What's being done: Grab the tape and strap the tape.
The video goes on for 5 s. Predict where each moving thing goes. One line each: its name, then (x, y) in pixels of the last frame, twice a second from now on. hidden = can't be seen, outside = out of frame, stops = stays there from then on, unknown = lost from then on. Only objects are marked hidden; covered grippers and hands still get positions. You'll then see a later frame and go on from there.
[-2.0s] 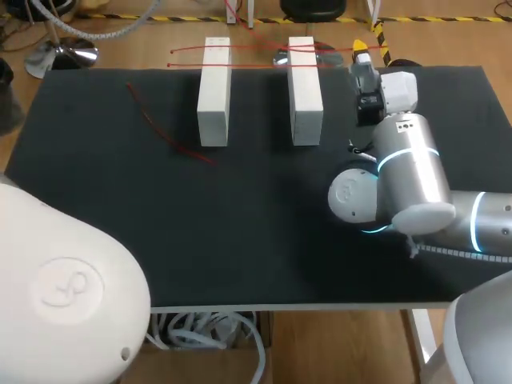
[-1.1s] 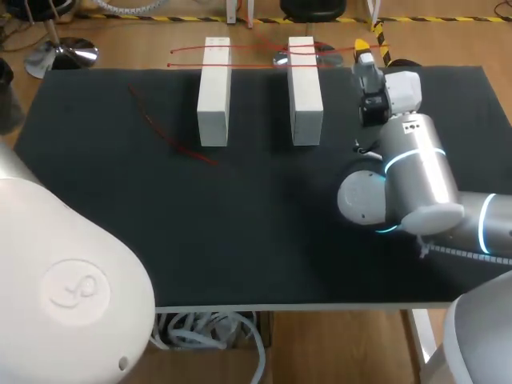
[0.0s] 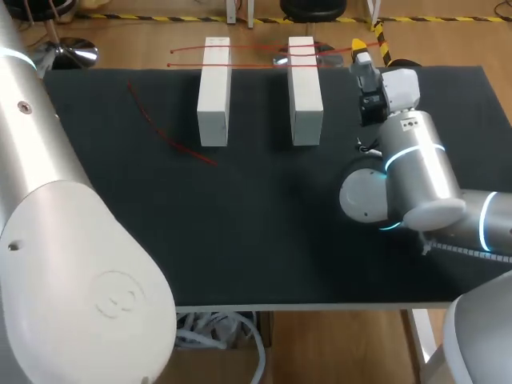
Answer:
long red cable tie strap: (294, 54) (294, 55) (294, 53) (297, 46) (302, 39) (312, 37) (312, 36) (311, 36) (305, 37) stops
robot's right gripper: (356, 46) (356, 45) (356, 44) (358, 42) (369, 26) (381, 26) (378, 24) (374, 15) (368, 3) outside outside

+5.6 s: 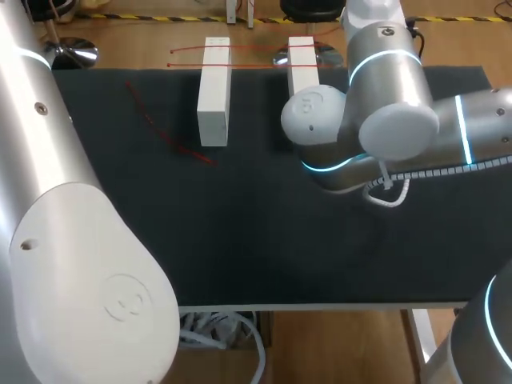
long red cable tie strap: (302, 34) (302, 34) (302, 34) (302, 34) (295, 29) (288, 24) (282, 22) (278, 22) (275, 21) stops

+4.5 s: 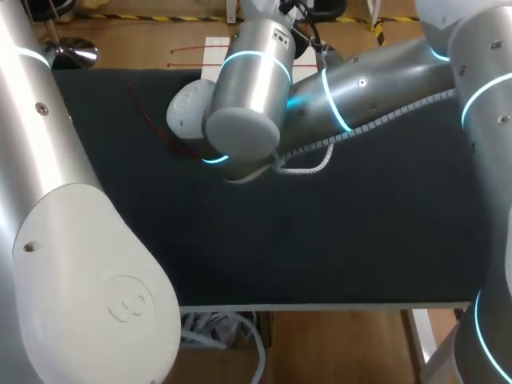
long red cable tie strap: (272, 20) (272, 20) (273, 23) (270, 23) (268, 22) (266, 22) (262, 22) stops

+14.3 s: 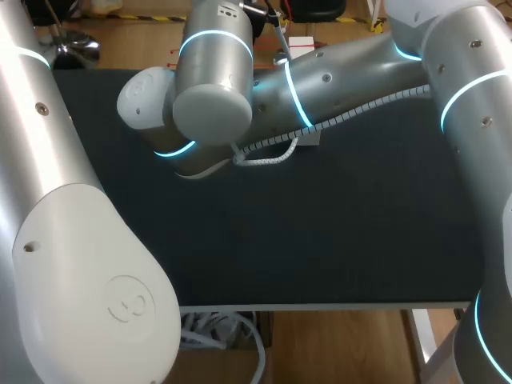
long red cable tie strap: (254, 19) hidden hidden hidden hidden hidden hidden hidden hidden hidden (192, 28)

